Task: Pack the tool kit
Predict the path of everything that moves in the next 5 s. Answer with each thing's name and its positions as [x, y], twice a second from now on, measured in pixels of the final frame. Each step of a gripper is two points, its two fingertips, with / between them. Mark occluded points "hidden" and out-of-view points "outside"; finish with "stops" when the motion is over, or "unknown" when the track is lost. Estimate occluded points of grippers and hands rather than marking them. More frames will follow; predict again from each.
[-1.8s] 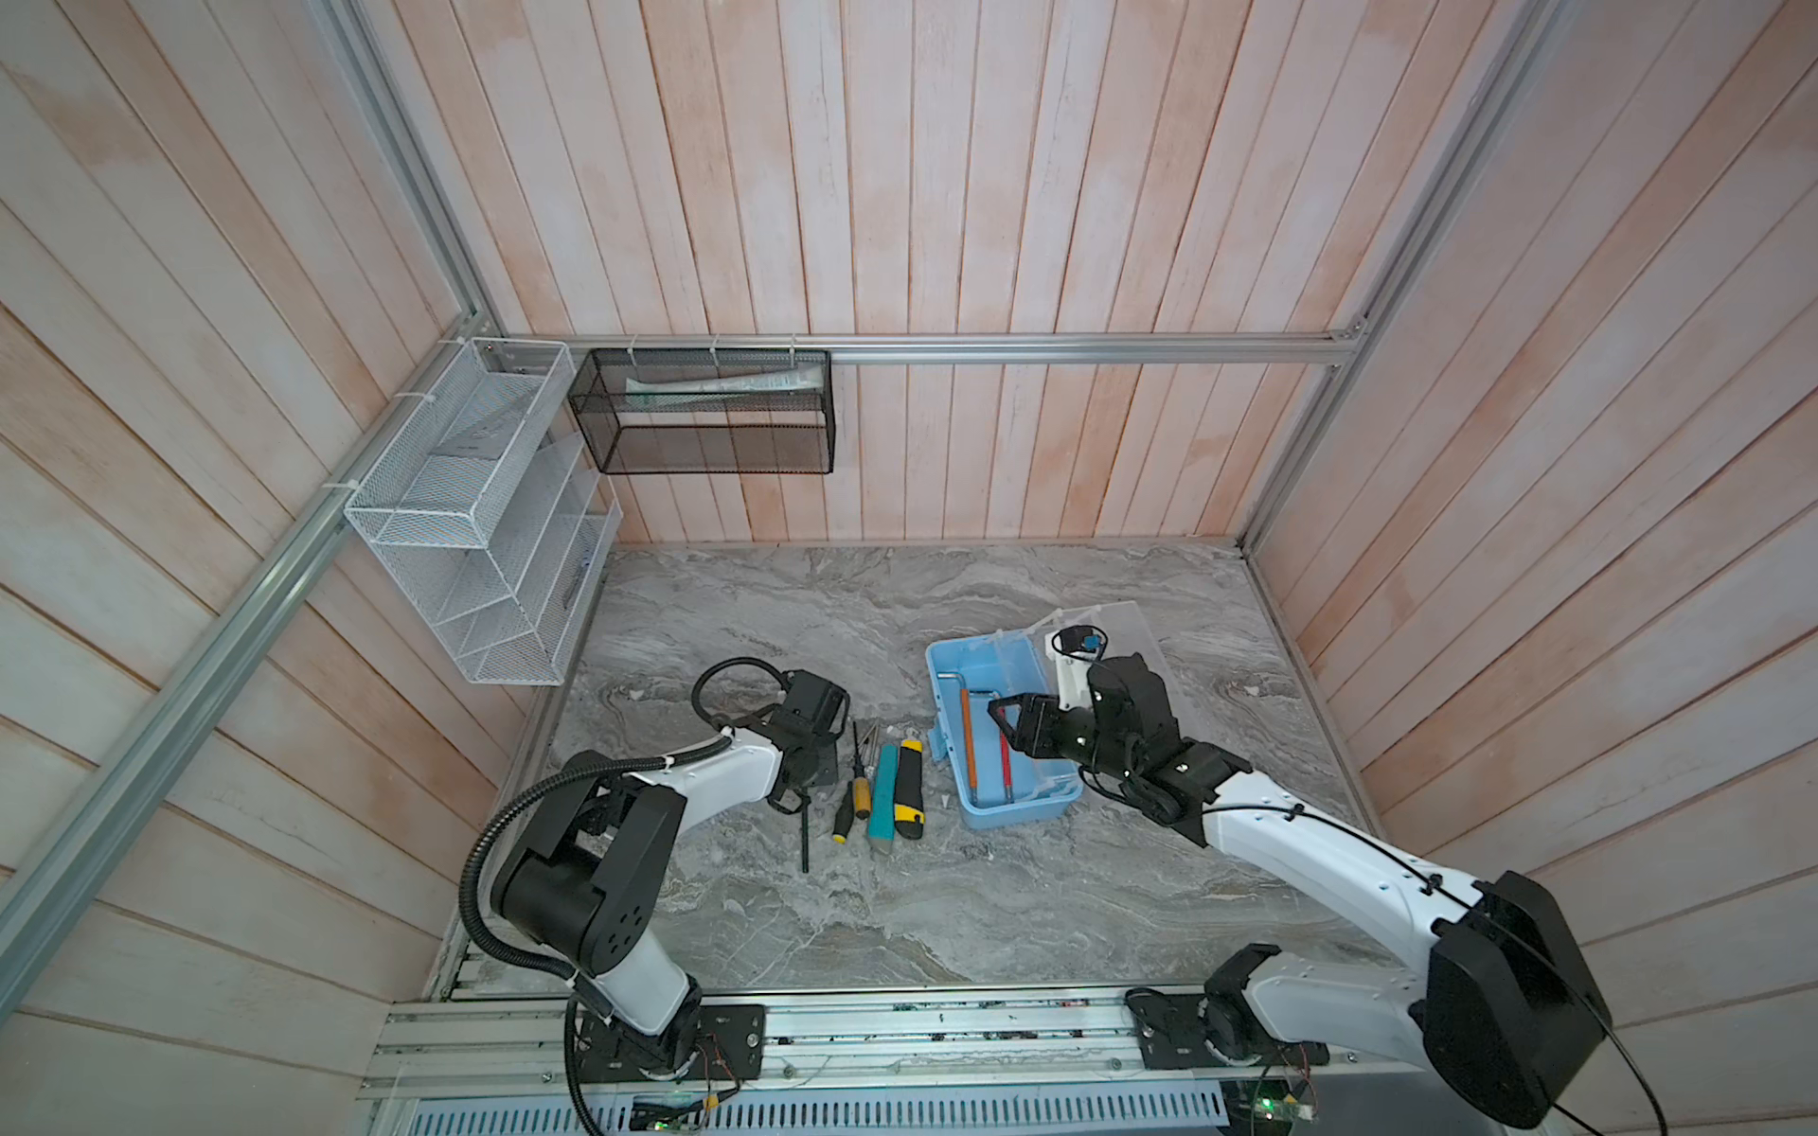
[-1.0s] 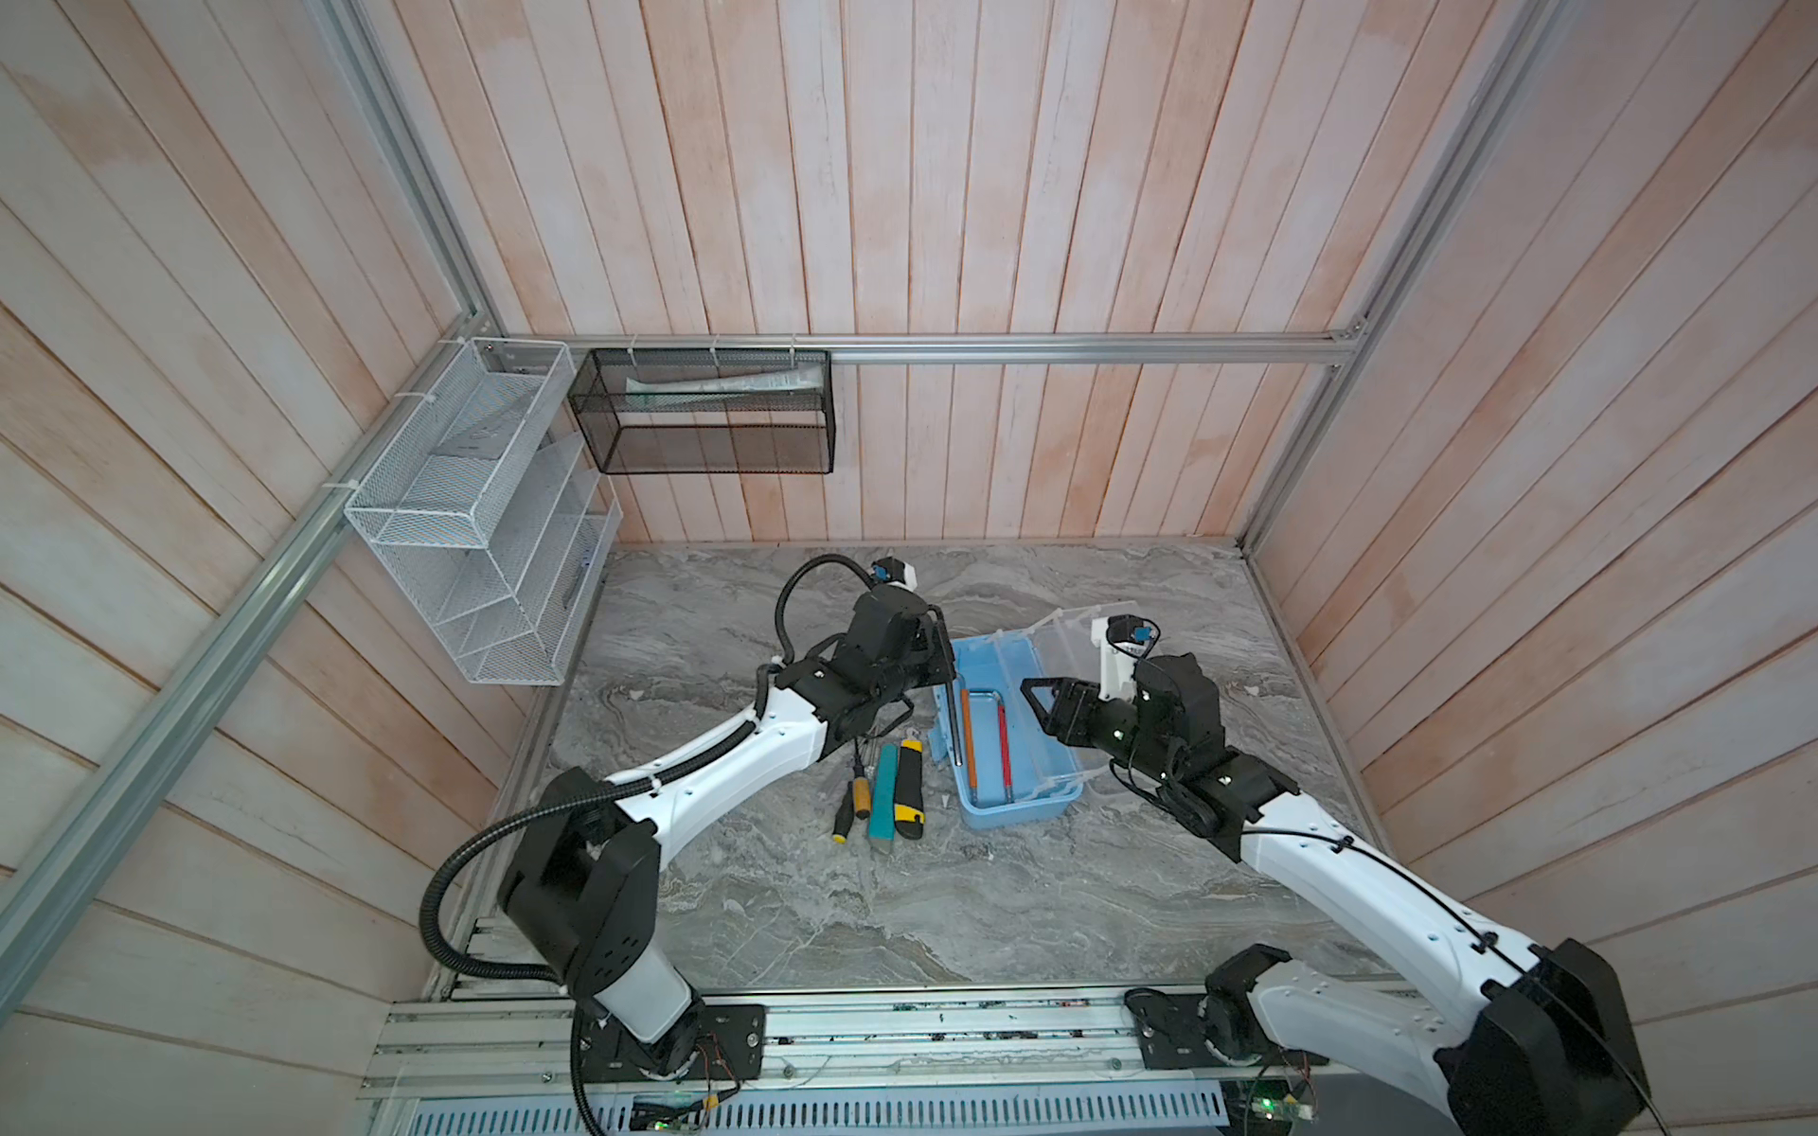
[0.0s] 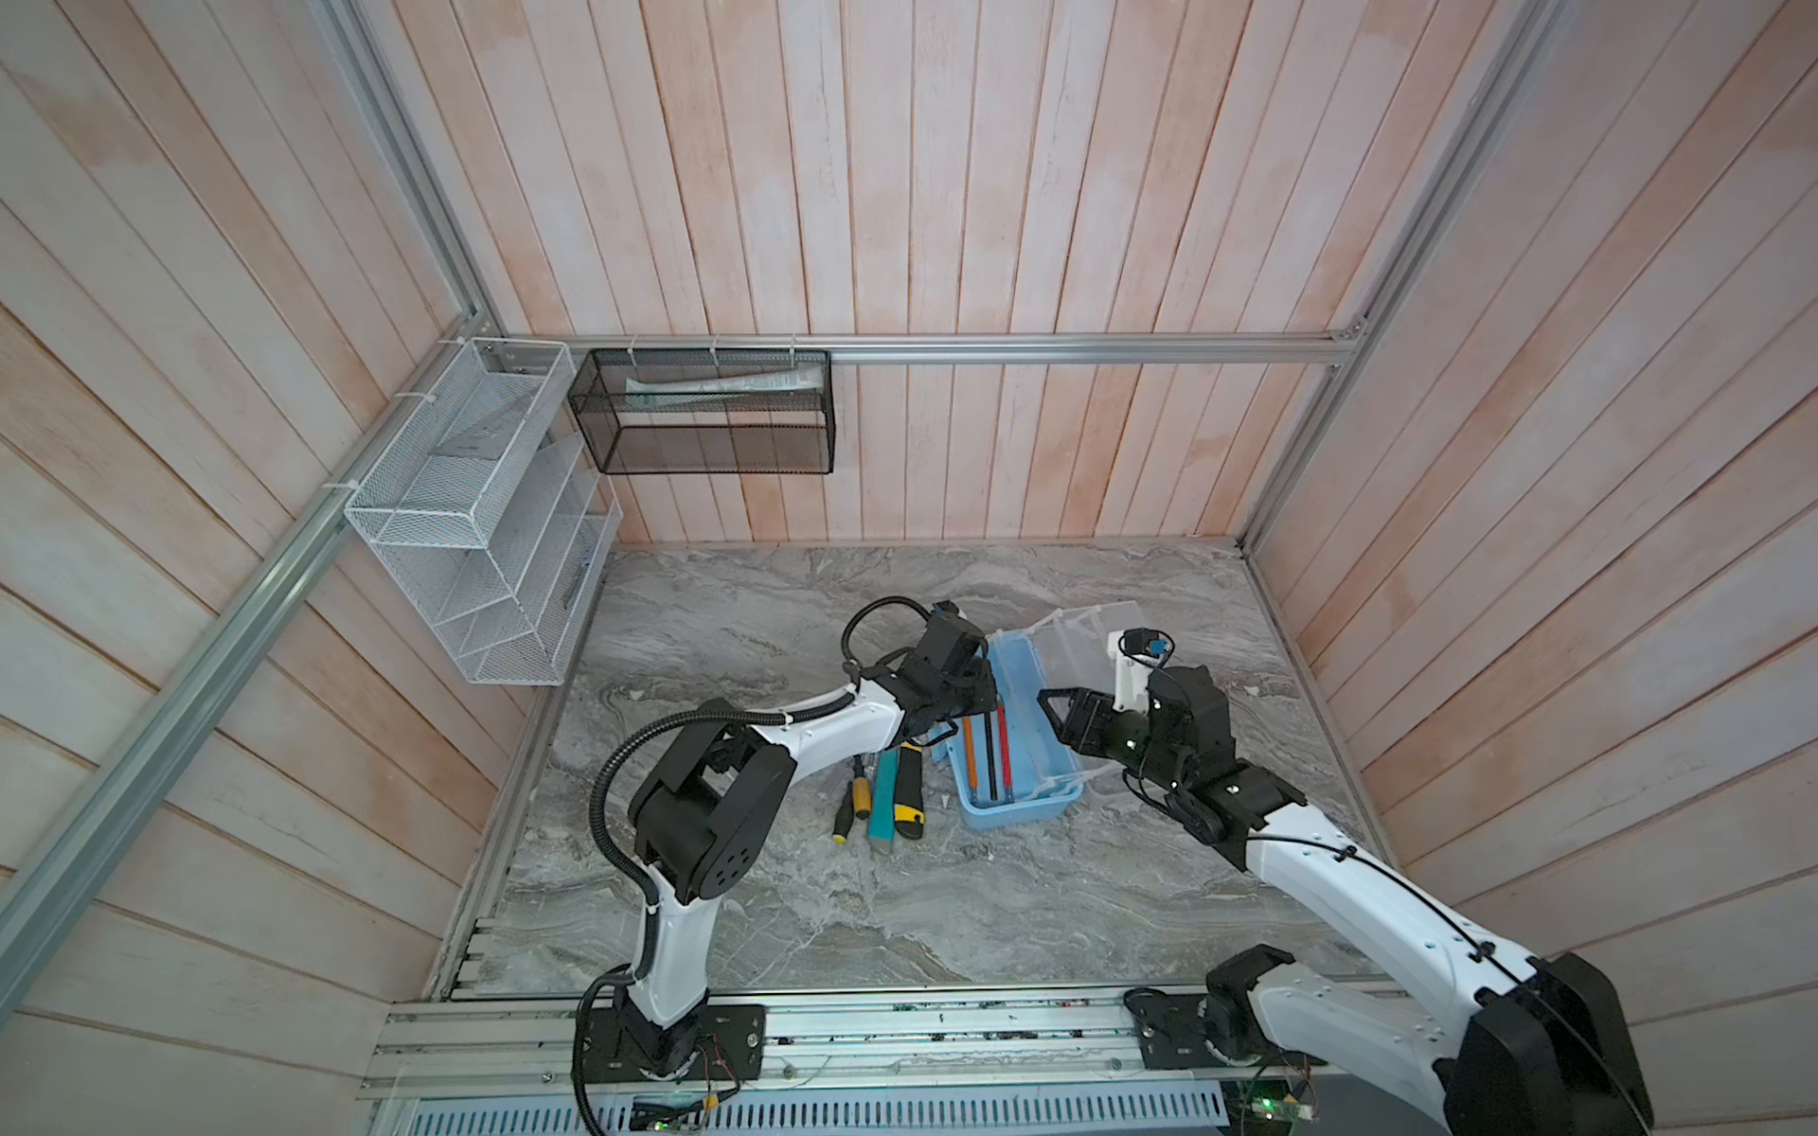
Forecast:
robot's left gripper: [984, 687]/[988, 686] [978, 687]/[992, 685] [929, 683]/[944, 682] [894, 755]/[910, 755] [882, 775]/[897, 775] [874, 788]/[892, 788] stops

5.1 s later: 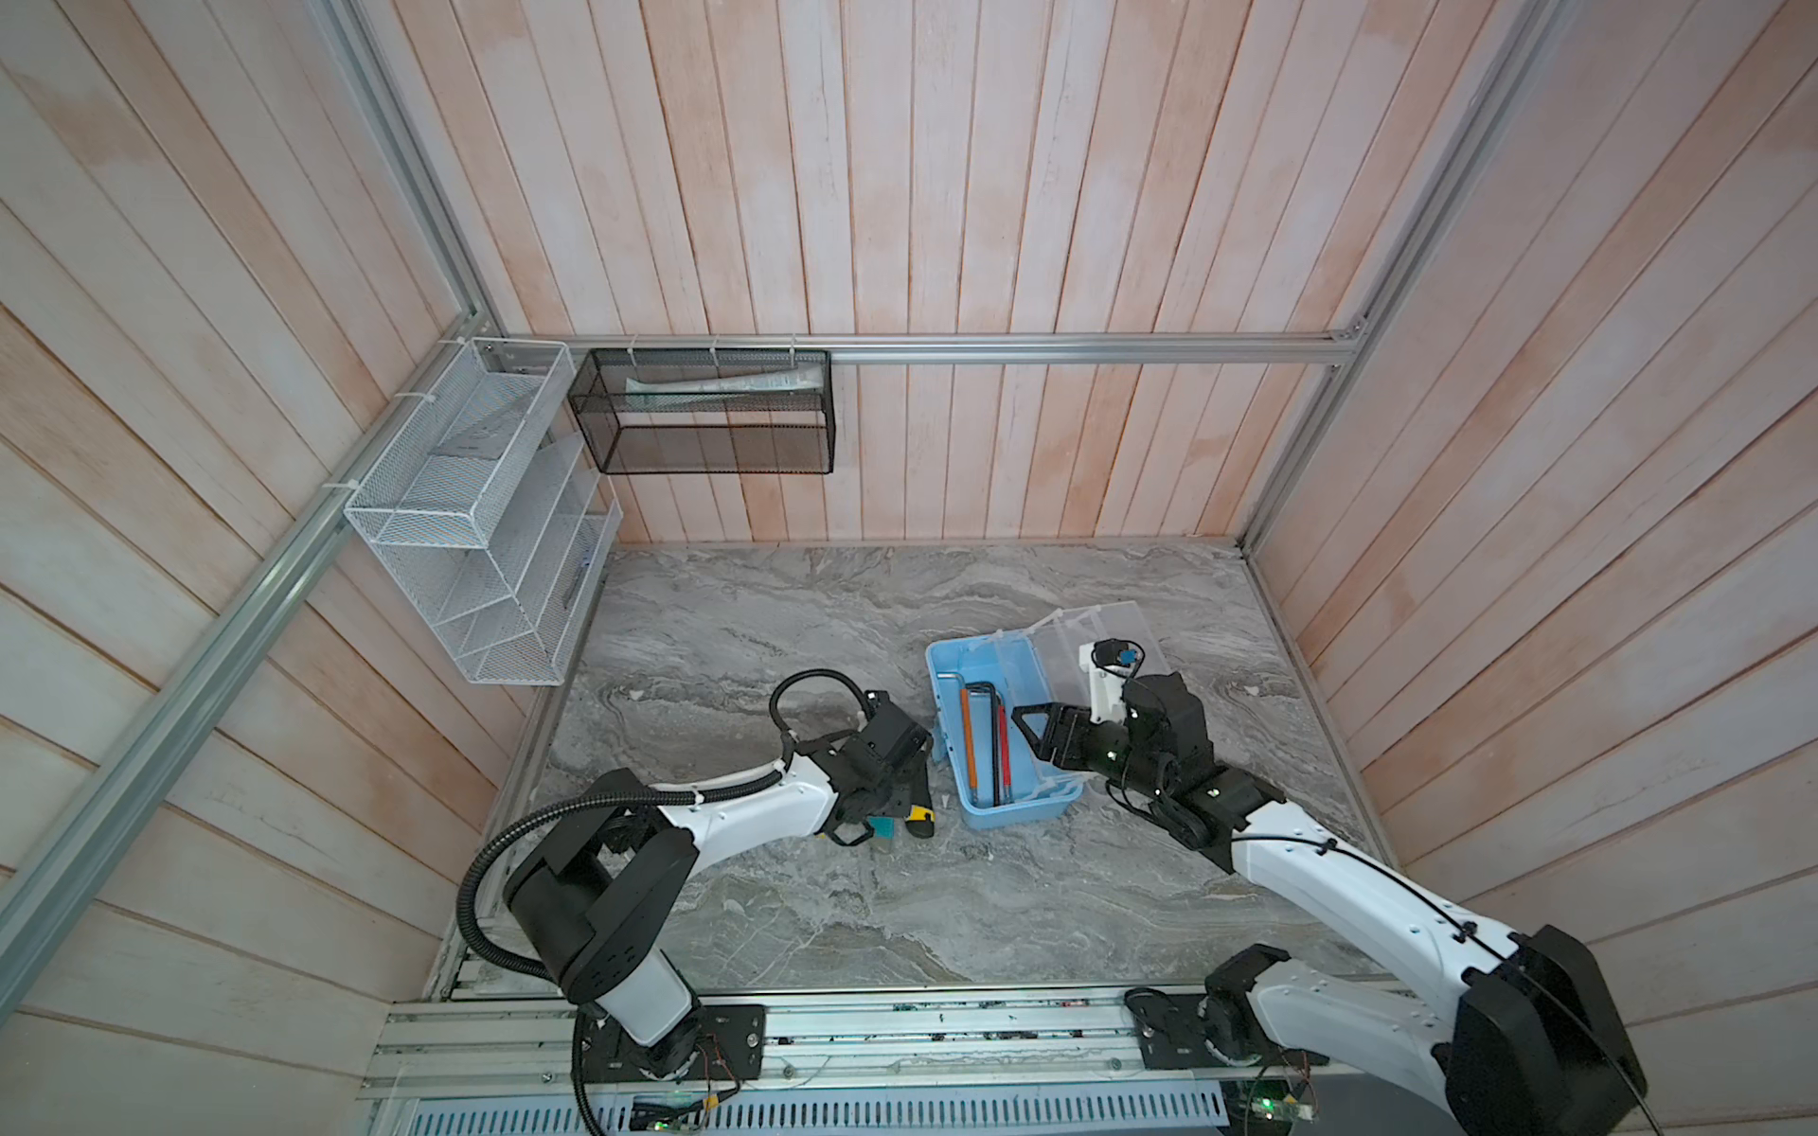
teal utility knife: [886, 790] [926, 736] [1026, 682] [1050, 699] [1074, 716] stops
robot's left gripper: [874, 785]/[892, 786] [916, 723]/[935, 722] [1020, 673]/[1035, 668] [1043, 691]/[1062, 679] [1034, 680]/[1062, 670] [912, 690]/[982, 693] [878, 757]/[934, 761] [886, 777]/[935, 782] [895, 786]/[938, 792] [892, 783]/[930, 789] [895, 782]/[922, 787]
robot's right gripper: [1015, 712]/[1047, 716] [1024, 702]/[1056, 705] [1082, 673]/[1115, 681] [1095, 674]/[1128, 683] [1094, 679]/[1126, 688] [1078, 691]/[1110, 700] [1066, 689]/[1096, 696] stops

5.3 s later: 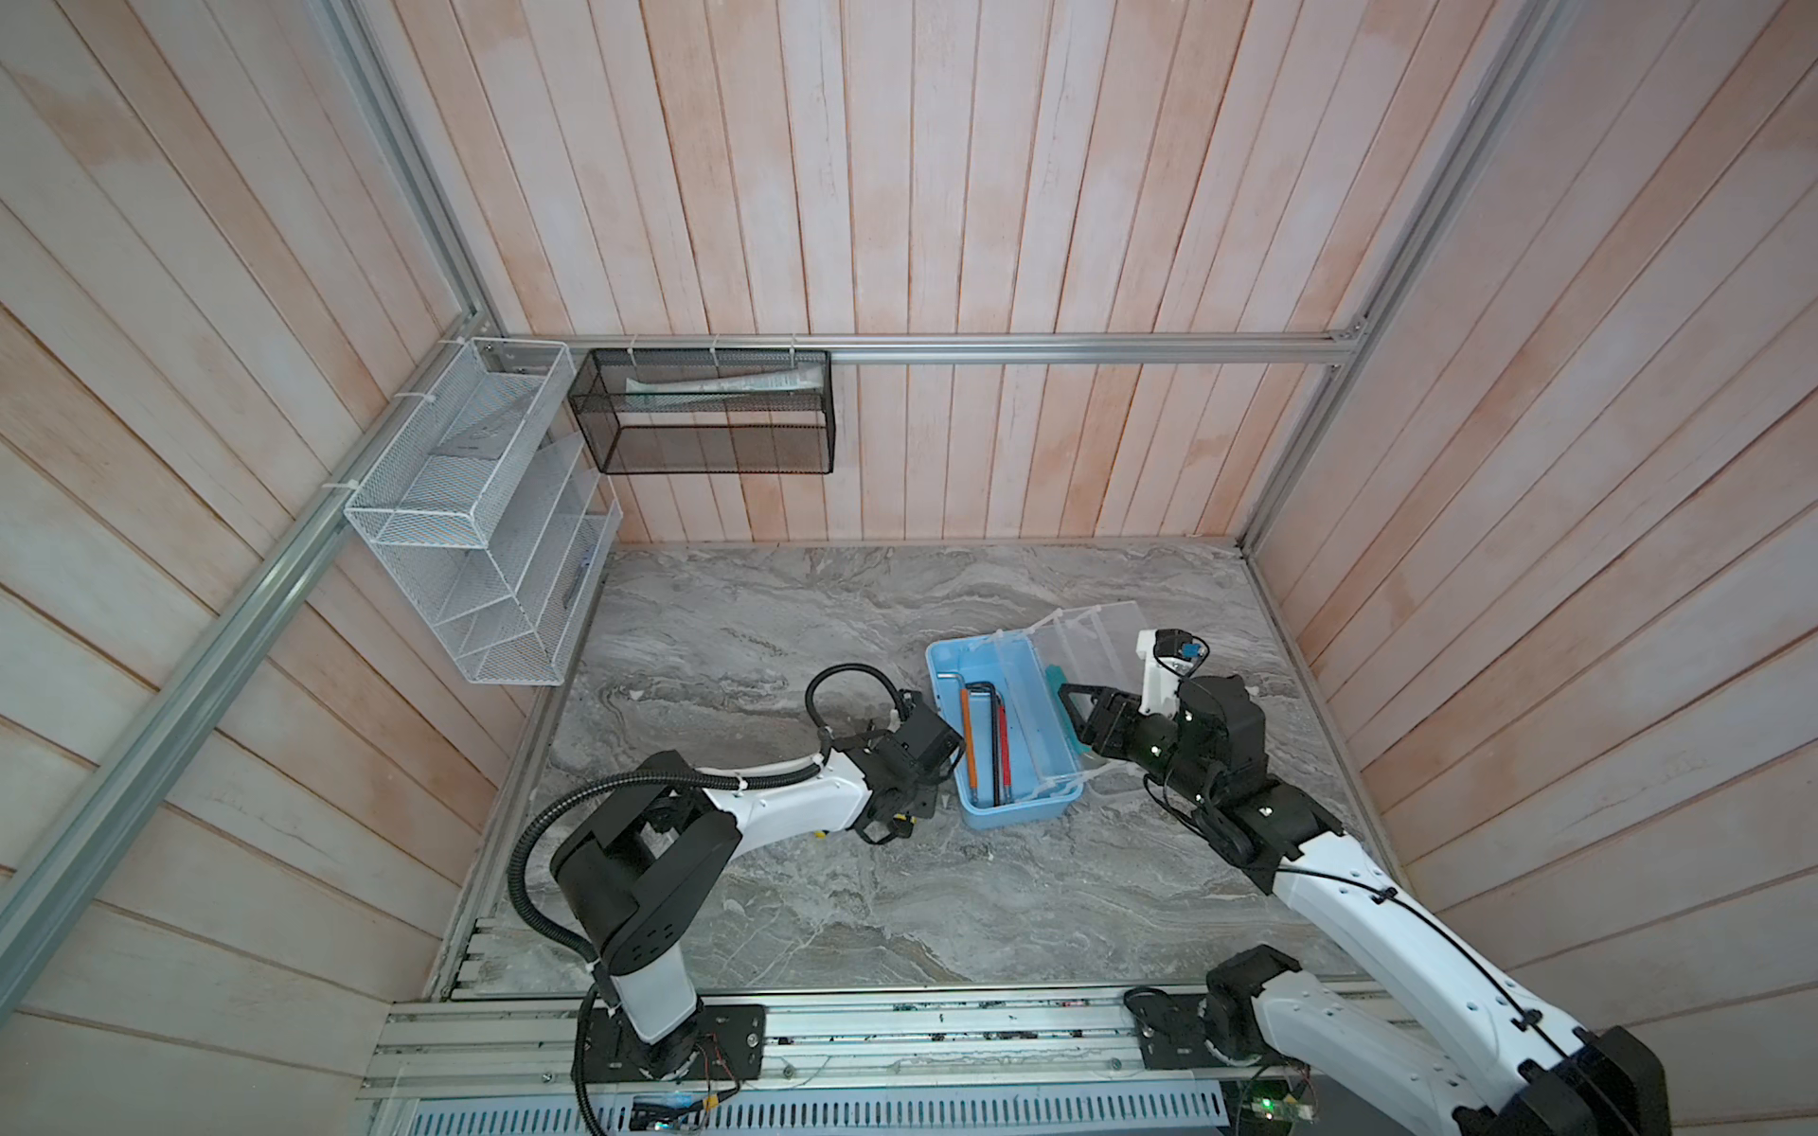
black and yellow utility knife: [909, 784] [903, 772] [964, 714] [1014, 676] [1033, 685] [1044, 700] stops
robot's left gripper: [893, 780]/[918, 784] [879, 766]/[904, 770] [936, 714]/[961, 717] [999, 686]/[1022, 685] [1024, 684]/[1047, 678] [1025, 690]/[1058, 680] [993, 656]/[1041, 654] [887, 712]/[934, 715] [841, 752]/[881, 755] [835, 767]/[864, 769] [838, 787]/[862, 789]
robot's right gripper: [1063, 688]/[1092, 694] [1059, 689]/[1088, 695] [1061, 684]/[1090, 691] [1086, 675]/[1115, 683] [1095, 676]/[1125, 684] [1091, 684]/[1121, 693] [1086, 667]/[1115, 674] [1002, 671]/[1031, 672] [975, 725]/[999, 726] [970, 733]/[995, 736] [972, 741]/[997, 743]

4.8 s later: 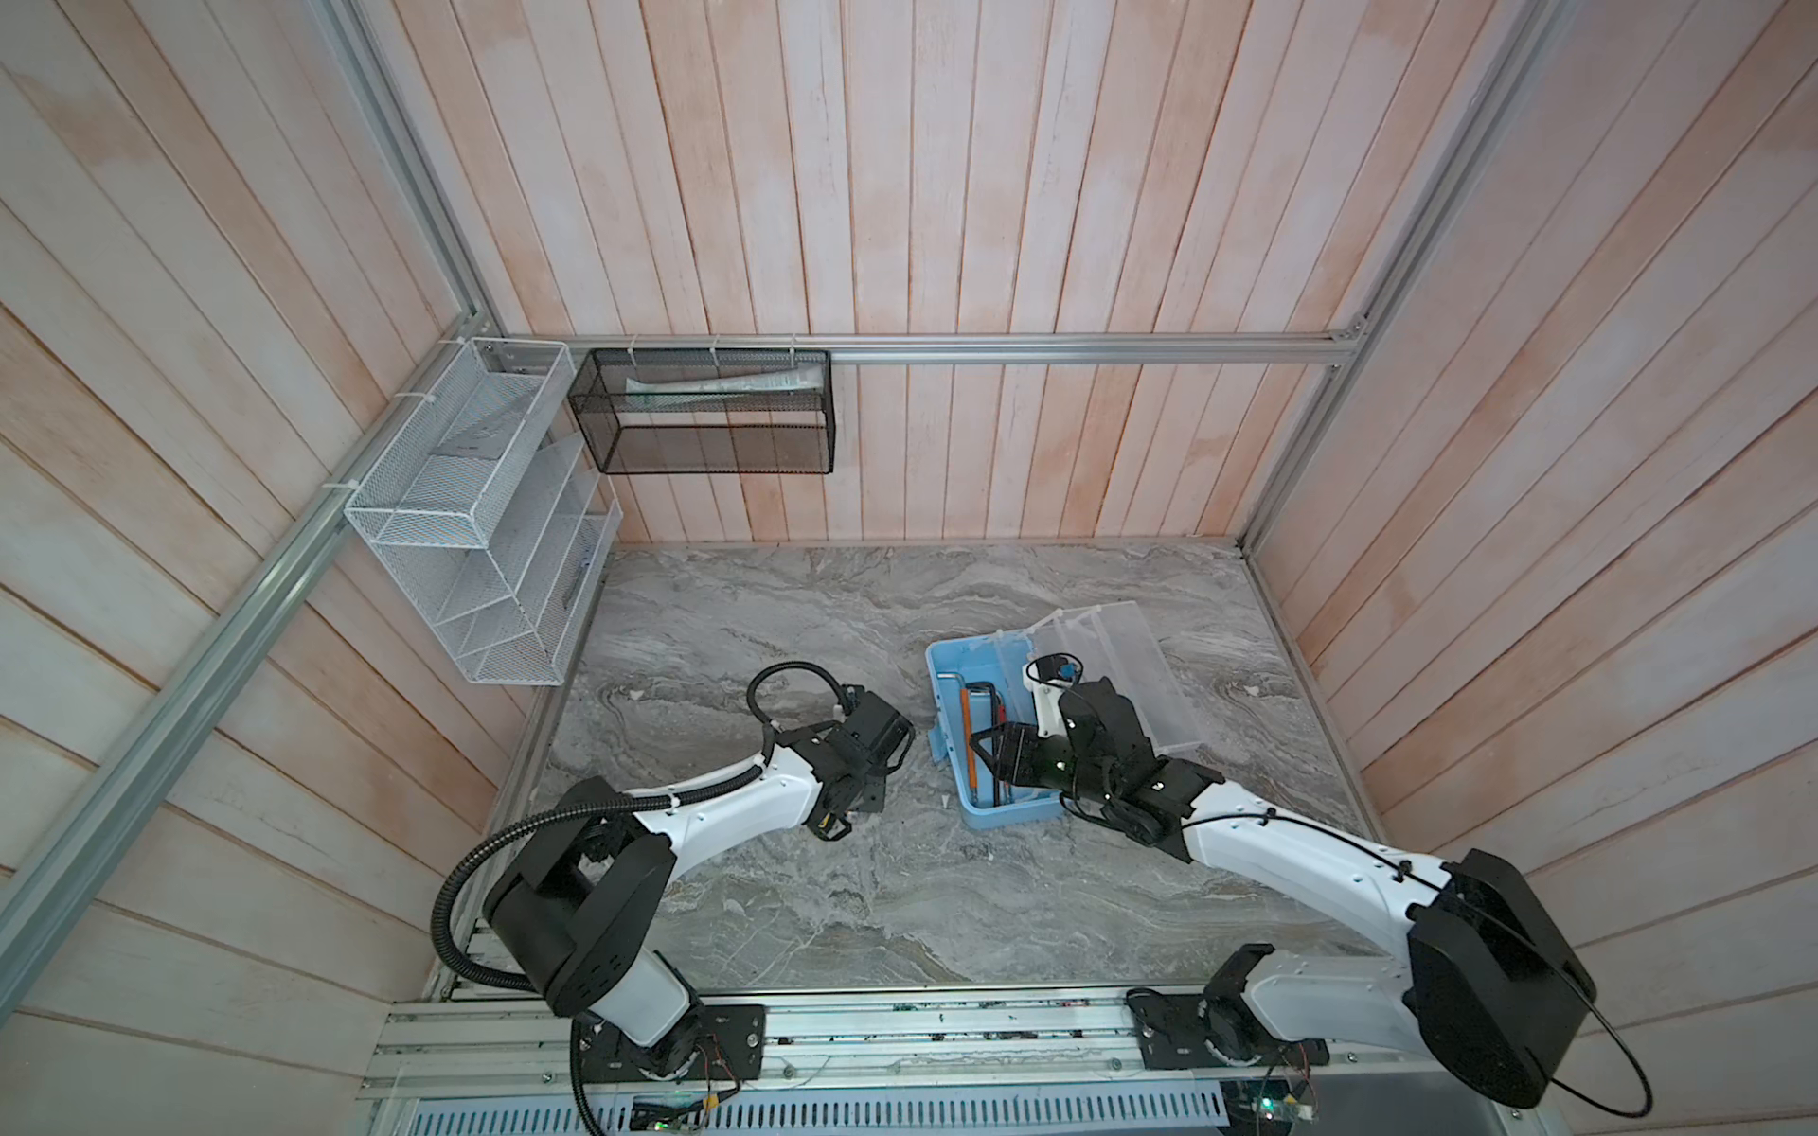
orange-handled screwdriver: hidden hidden hidden hidden [928, 692] [1025, 648] [1075, 646] [1085, 665] [1099, 662] stops
robot's left gripper: [836, 780]/[862, 783] [841, 788]/[861, 790] [846, 788]/[860, 789] [855, 772]/[868, 773] [911, 717]/[924, 715] [1037, 659]/[1048, 656] [1077, 666]/[1087, 661] [1082, 687]/[1092, 681] [1096, 683]/[1106, 676] [1098, 688]/[1118, 674] [1010, 657]/[1048, 652]
robot's right gripper: [972, 738]/[996, 741] [973, 742]/[997, 745] [974, 743]/[999, 746] [978, 739]/[1002, 743] [1022, 692]/[1044, 698] [1109, 656]/[1132, 666] [1138, 654]/[1161, 664] [1141, 662]/[1164, 672] [1139, 669]/[1161, 678] [1139, 668]/[1163, 678] [1094, 677]/[1121, 684]

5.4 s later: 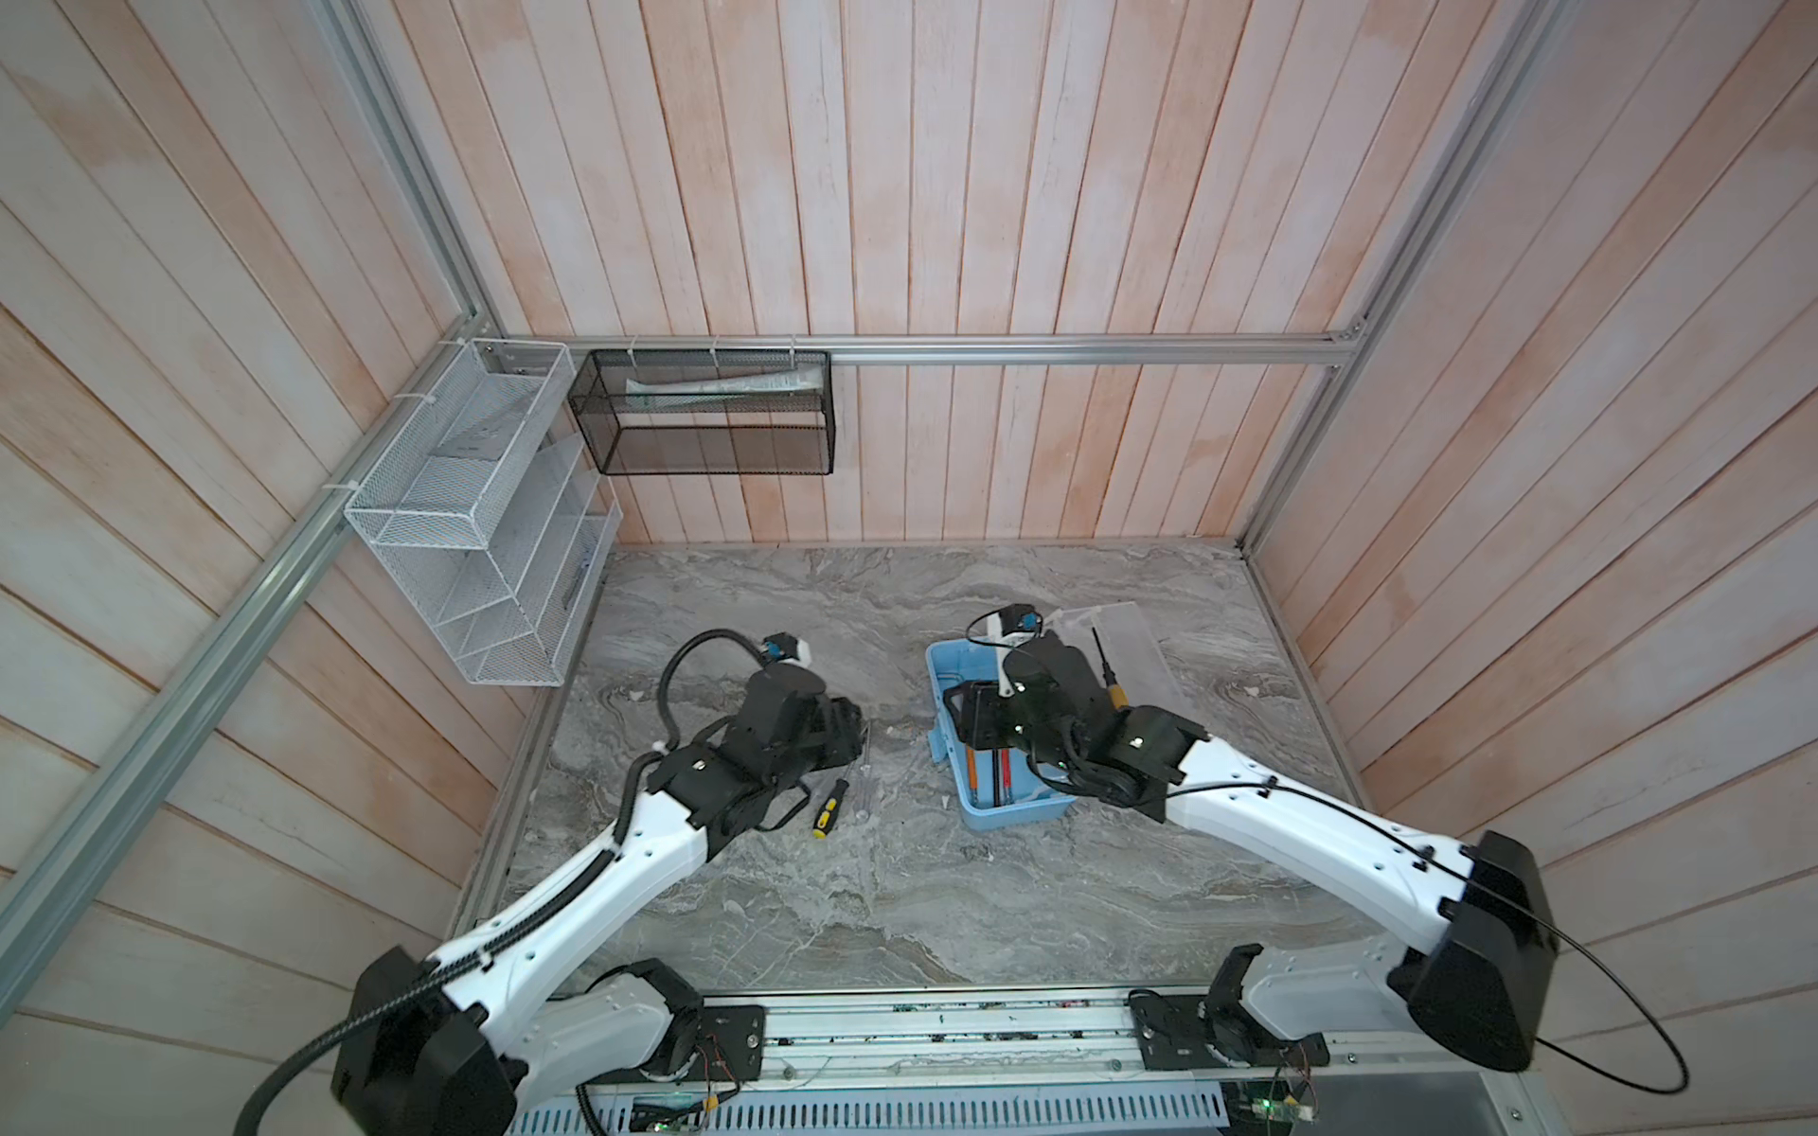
robot's left gripper: [818, 722]/[860, 713] [766, 760]/[798, 742] [780, 759]/[810, 742] [777, 767]/[806, 750] [777, 769]/[806, 752] [777, 769]/[806, 752] [781, 768]/[810, 751] [835, 731]/[865, 720] [854, 719]/[885, 710] [878, 696]/[921, 689] [918, 673]/[956, 671]
robot's right gripper: [946, 694]/[981, 692] [868, 746]/[891, 744] [853, 774]/[876, 770] [856, 787]/[878, 783] [859, 787]/[875, 783] [866, 784]/[872, 783] [883, 773]/[889, 771] [1052, 674]/[1059, 674] [1105, 691]/[1113, 691] [1097, 703]/[1119, 702] [1089, 694]/[1118, 694]

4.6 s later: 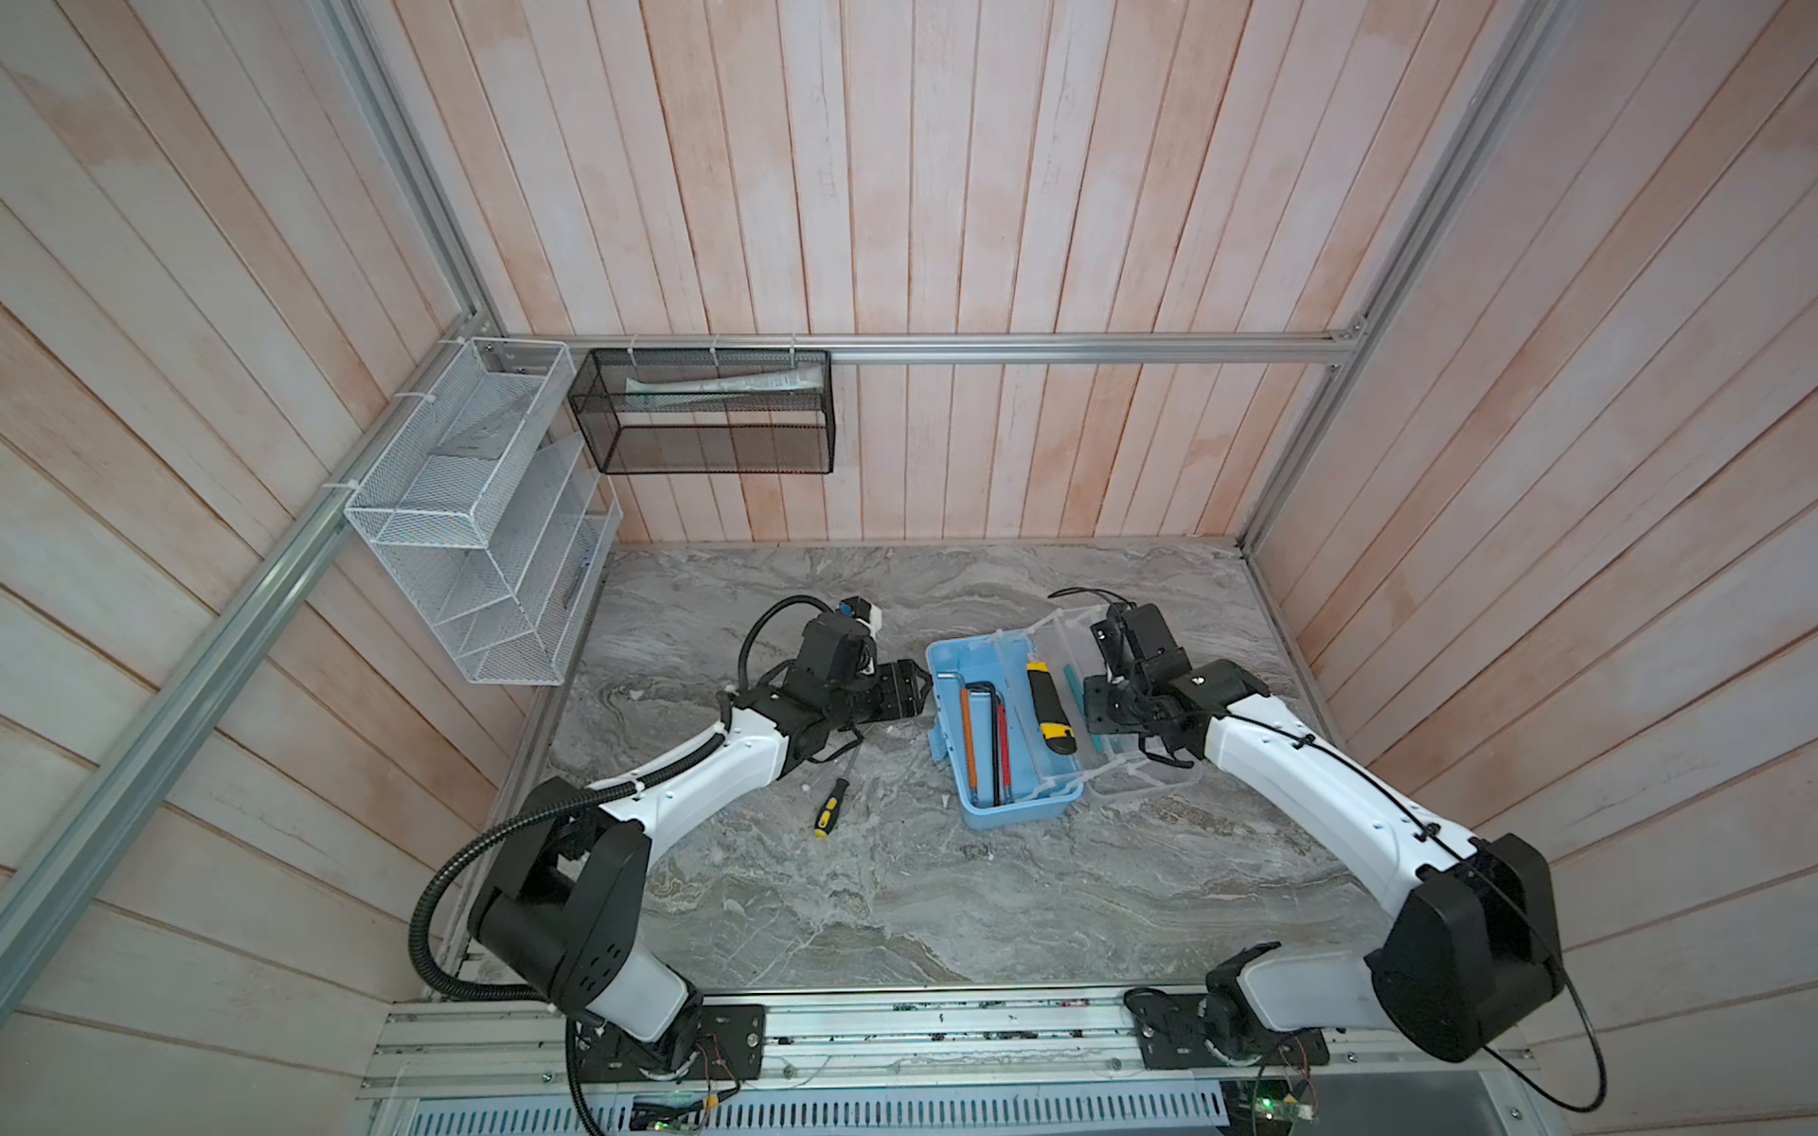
black hex key: [988, 738] [988, 738] [988, 738] [984, 737] [948, 730] stops
teal utility knife: [1088, 713] [1088, 713] [1088, 713] [1080, 709] [1042, 702] stops
black and yellow utility knife: [1048, 704] [1048, 704] [1048, 704] [1043, 703] [1003, 696] stops
orange-handled screwdriver: hidden [1108, 673] [1108, 673] [1100, 672] [1062, 668] stops
blue toolbox with clear lid: [1042, 716] [1042, 716] [1042, 716] [1037, 715] [1000, 708] stops
robot's left gripper: [887, 689]/[930, 682] [925, 668]/[961, 667] [920, 683]/[945, 685] [914, 675]/[934, 677] [863, 668]/[898, 670] [817, 694]/[862, 695] [736, 776]/[776, 758] [741, 781]/[775, 760] stops
robot's right gripper: [1096, 702]/[1124, 701] [1093, 687]/[1122, 688] [1089, 677]/[1116, 678] [1082, 683]/[1109, 685] [1079, 683]/[1104, 685] [1020, 693]/[1045, 692] [857, 749]/[882, 744] [811, 797]/[844, 786] [814, 809]/[848, 797] [827, 812]/[848, 804] [849, 814]/[862, 809]

